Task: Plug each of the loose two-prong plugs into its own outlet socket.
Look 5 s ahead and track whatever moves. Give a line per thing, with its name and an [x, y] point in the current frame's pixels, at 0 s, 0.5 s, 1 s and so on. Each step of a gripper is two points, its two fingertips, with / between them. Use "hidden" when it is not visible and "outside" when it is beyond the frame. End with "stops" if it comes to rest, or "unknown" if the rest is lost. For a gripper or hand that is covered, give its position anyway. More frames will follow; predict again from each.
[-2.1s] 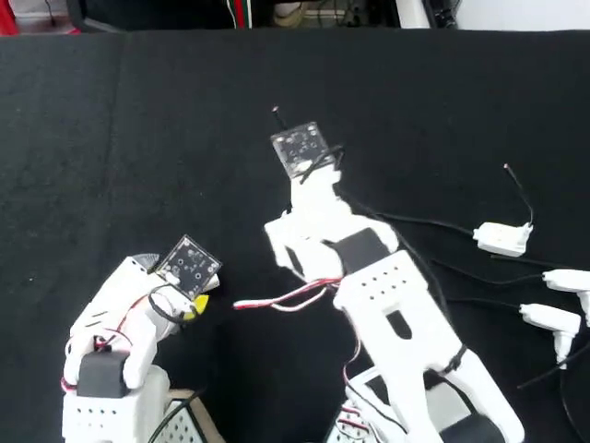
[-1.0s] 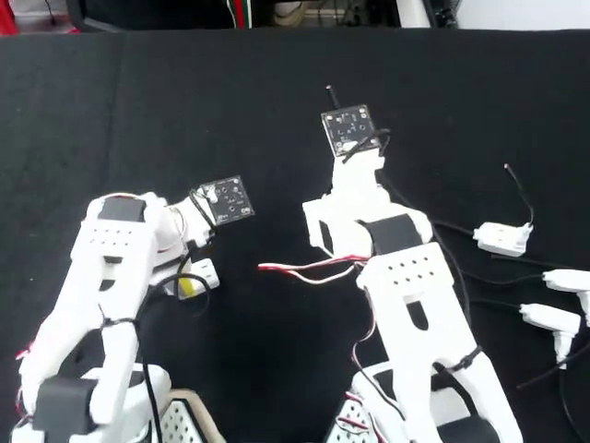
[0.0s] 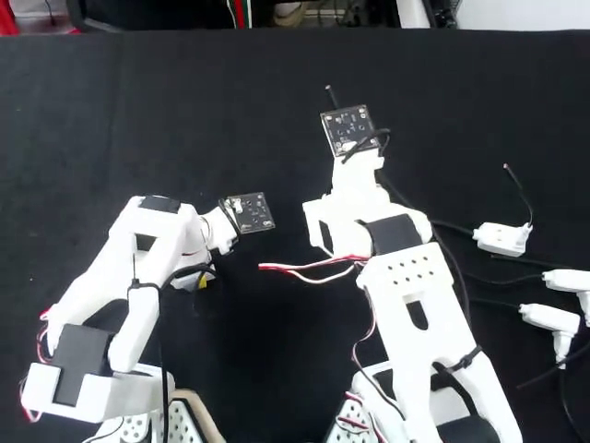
white outlet socket with black cord: [193, 276] [220, 240] [225, 235] [225, 235] [225, 235] [225, 235] [225, 235] [225, 235] [222, 237] [220, 237] [218, 241]
white two-prong plug with black cord: [339, 195] [339, 195] [339, 195] [331, 197] [268, 218] [251, 220] [248, 219] [253, 213] [253, 214] [246, 219] [242, 225]
left gripper: [192, 263]/[203, 287] [219, 227]/[233, 251] [221, 223]/[249, 258] [192, 216]/[231, 265] [116, 269]/[178, 272] [106, 291]/[166, 296] stops
right gripper: [334, 206]/[348, 191] [334, 206]/[348, 191] [334, 206]/[348, 191] [326, 208]/[341, 193] [267, 229]/[279, 211] [248, 228]/[260, 210] [245, 227]/[257, 209] [251, 222]/[263, 204] [250, 223]/[262, 205] [243, 227]/[255, 210] [239, 233]/[251, 215]

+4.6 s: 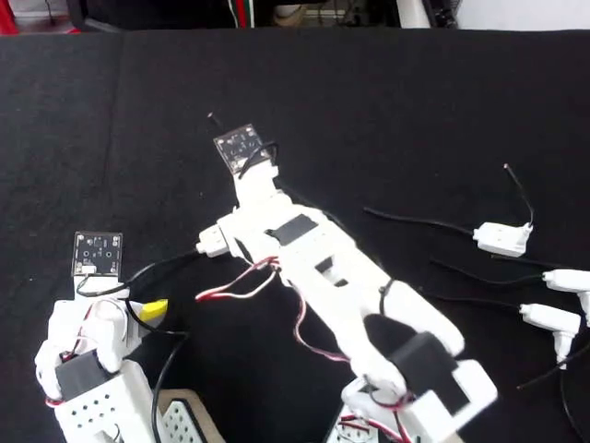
white outlet socket with black cord: [220, 237] [218, 242] [217, 245] [291, 233] [425, 244] [487, 260] [490, 263] stops
white two-prong plug with black cord: [244, 220] [241, 227] [240, 229] [313, 219] [449, 234] [511, 254] [515, 259] [517, 261] stops
joined white plug and socket with black cords: [502, 238] [502, 238] [502, 238] [502, 238] [516, 239] [525, 240] stops
left gripper: [108, 293]/[168, 300] [108, 293]/[168, 300] [108, 293]/[168, 300] [109, 295]/[168, 303] [110, 295]/[169, 305] [110, 295]/[169, 305] [114, 294]/[163, 302] [121, 293]/[152, 299] [128, 292]/[142, 295] [141, 296]/[152, 299] [138, 296]/[150, 297]
right gripper: [242, 228]/[254, 210] [238, 234]/[250, 216] [237, 236]/[249, 218] [309, 226]/[323, 211] [443, 241]/[460, 229] [499, 258]/[525, 248] [475, 266]/[501, 258] [435, 276]/[454, 271] [395, 286]/[408, 283] [400, 292]/[411, 291] [400, 292]/[411, 291]

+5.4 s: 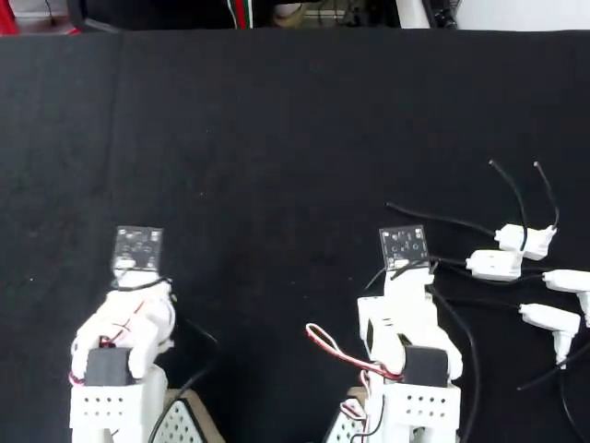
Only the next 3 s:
left gripper: [136, 297]/[147, 298] [110, 299]/[121, 297] [105, 299]/[116, 297] stops

